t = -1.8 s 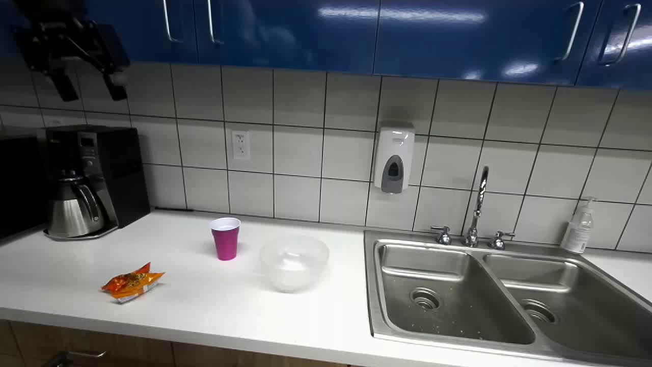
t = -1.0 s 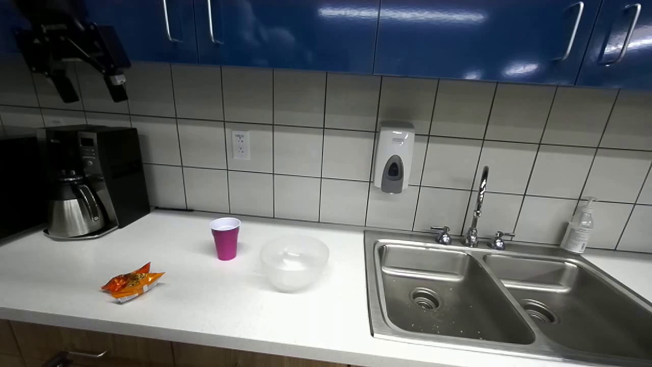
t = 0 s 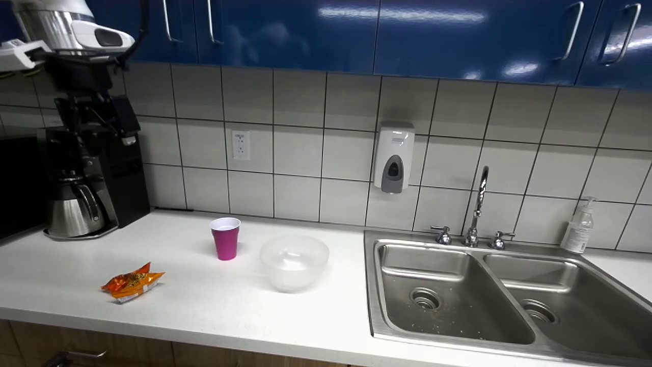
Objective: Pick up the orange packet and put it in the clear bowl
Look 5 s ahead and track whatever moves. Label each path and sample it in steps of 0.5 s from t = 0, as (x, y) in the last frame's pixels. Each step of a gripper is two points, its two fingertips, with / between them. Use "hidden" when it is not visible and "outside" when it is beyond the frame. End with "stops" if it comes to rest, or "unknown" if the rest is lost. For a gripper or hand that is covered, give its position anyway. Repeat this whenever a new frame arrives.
gripper: (133, 156)/(98, 155) (114, 181)/(90, 179) (102, 203)/(92, 198) (100, 226)/(102, 219) (114, 234)/(117, 227) (120, 242)/(125, 236) (121, 252)/(128, 248) (125, 249)/(131, 245) (129, 249)/(134, 246) stops

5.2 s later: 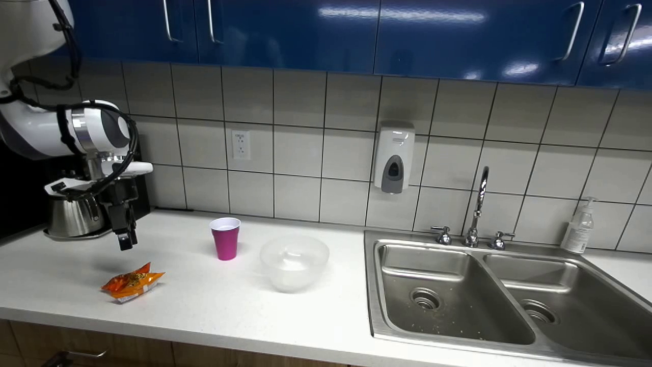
orange snack packet: (132, 284) (132, 284) (132, 284) (132, 284) (132, 284) (133, 285) (132, 285) (133, 284) (135, 281) (153, 260) (177, 251)
gripper: (130, 249)/(133, 245) (139, 248)/(141, 242) (138, 253)/(141, 246) (130, 268)/(137, 259) (126, 278)/(135, 268) (128, 283)/(138, 272) (130, 282)/(138, 274) (131, 281)/(132, 279) (135, 277)/(135, 277) (151, 257)/(152, 257) (174, 241)/(174, 241)

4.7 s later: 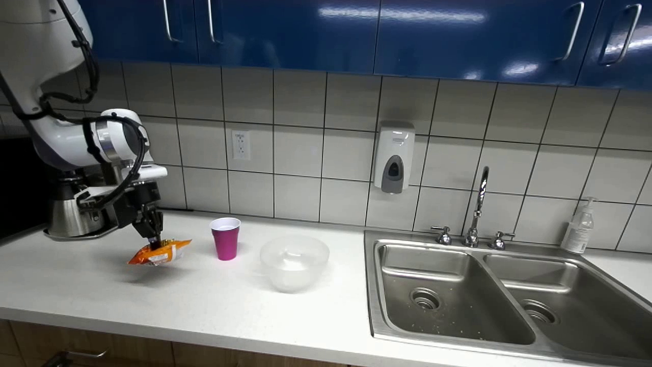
orange snack packet: (159, 253) (185, 250) (212, 248) (239, 245) (262, 242) (273, 243) (288, 245) (298, 262) stops
gripper: (158, 250)/(159, 250) (184, 240)/(184, 240) (218, 241)/(218, 241) (237, 242)/(237, 242) (258, 239)/(258, 239) (271, 240)/(271, 240) (286, 241)/(286, 241) (295, 250)/(297, 248) (280, 242)/(286, 237) (244, 238)/(245, 232) (234, 256)/(226, 252)

